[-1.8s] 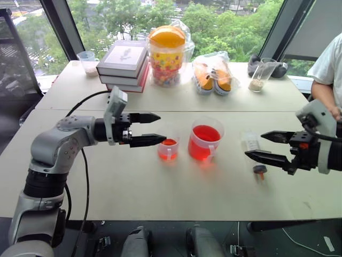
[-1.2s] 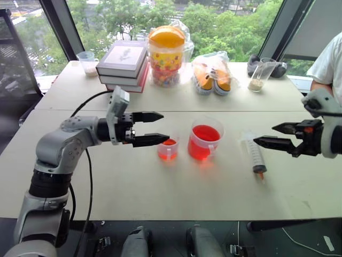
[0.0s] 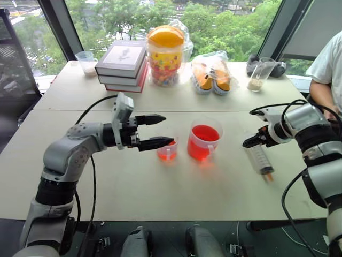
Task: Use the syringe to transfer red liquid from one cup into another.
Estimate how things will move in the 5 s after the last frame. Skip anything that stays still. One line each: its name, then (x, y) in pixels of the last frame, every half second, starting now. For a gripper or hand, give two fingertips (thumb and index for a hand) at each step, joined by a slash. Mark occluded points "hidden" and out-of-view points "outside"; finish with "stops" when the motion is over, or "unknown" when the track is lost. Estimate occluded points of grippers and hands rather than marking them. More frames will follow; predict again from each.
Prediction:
clear plastic syringe: (259, 155) (253, 117) (233, 74) (223, 91) (214, 108) (208, 118) (209, 117) (210, 116) (210, 115) (211, 114) (210, 108)
left gripper: (166, 118)/(174, 139) (166, 111)/(172, 132) (171, 102)/(176, 123) (187, 98)/(189, 120) (202, 95)/(202, 117) (215, 94)/(215, 112) (221, 96)/(222, 102) (222, 94)/(223, 97) (223, 91)/(224, 93) (223, 88)/(224, 90) (210, 74)/(213, 97)
right gripper: (246, 141)/(243, 146) (242, 103)/(238, 105) (234, 57)/(222, 60) (228, 76)/(213, 79) (221, 95)/(205, 98) (217, 106)/(199, 110) (218, 105)/(200, 109) (219, 105)/(201, 108) (220, 106)/(201, 109) (219, 107)/(200, 110) (219, 100)/(200, 104)

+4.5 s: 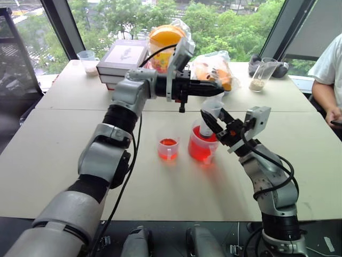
clear plastic syringe: (211, 114) (210, 108) (197, 79) (181, 93) (172, 111) (173, 112) (170, 110) (168, 111) (170, 108) (206, 102) (264, 95)
left gripper: (223, 88)/(224, 90) (210, 74)/(213, 97) (168, 77)/(173, 97) (150, 75)/(156, 95) (156, 69)/(163, 88) (172, 73)/(176, 83) (176, 77)/(177, 80) (174, 78)/(175, 82) (166, 73)/(170, 88) (161, 82)/(166, 103) (161, 103)/(166, 123)
right gripper: (219, 107)/(200, 110) (219, 100)/(200, 104) (206, 70)/(185, 74) (187, 83)/(169, 89) (177, 102)/(162, 110) (178, 103)/(162, 110) (175, 100)/(159, 107) (172, 97)/(156, 104) (176, 93)/(159, 99) (208, 87)/(195, 91) (257, 82)/(252, 84)
human hand: (340, 117)/(337, 126) (340, 115)/(331, 122) (341, 116)/(332, 124) (341, 115)/(332, 123) (341, 115)/(332, 123) (341, 115)/(332, 123) (340, 119)/(336, 129) (340, 119)/(335, 129) (340, 117)/(332, 128) (340, 120)/(335, 129) (341, 124)/(338, 131)

